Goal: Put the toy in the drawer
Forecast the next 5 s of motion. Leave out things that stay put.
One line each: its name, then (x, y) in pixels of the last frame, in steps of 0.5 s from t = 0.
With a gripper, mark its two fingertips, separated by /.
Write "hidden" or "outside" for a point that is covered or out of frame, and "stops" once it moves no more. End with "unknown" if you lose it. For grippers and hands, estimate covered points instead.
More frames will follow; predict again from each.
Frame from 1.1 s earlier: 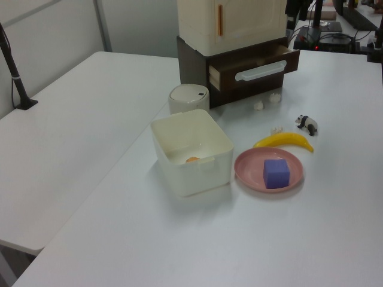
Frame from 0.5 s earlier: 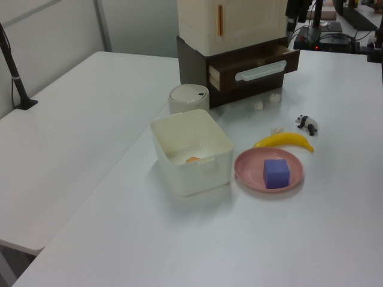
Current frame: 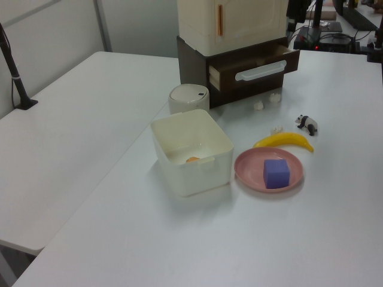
toy panda: (307, 124) (307, 124) (307, 124) (307, 124) (307, 124) (307, 124) (306, 125) (301, 115) (289, 74) (276, 30) (262, 22)
gripper: (300, 23)/(291, 31) (305, 27)/(309, 36) (323, 35)/(339, 41) (324, 66)/(323, 75) (319, 89)/(304, 98) (317, 110)/(298, 119) (316, 124)/(300, 134) (310, 125)/(302, 130) (297, 81)/(288, 84) (282, 28)/(272, 26) (266, 29)/(255, 26)

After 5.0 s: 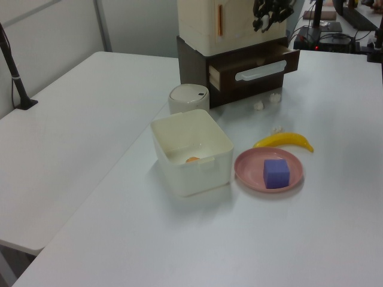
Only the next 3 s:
toy panda: (262, 22) (261, 36) (260, 61) stops
gripper: (266, 28)/(256, 25) (269, 27)/(256, 24) (276, 25)/(255, 19) (283, 22)/(261, 17) (308, 19)/(289, 26) (304, 24)/(289, 32) (301, 26)/(289, 35)

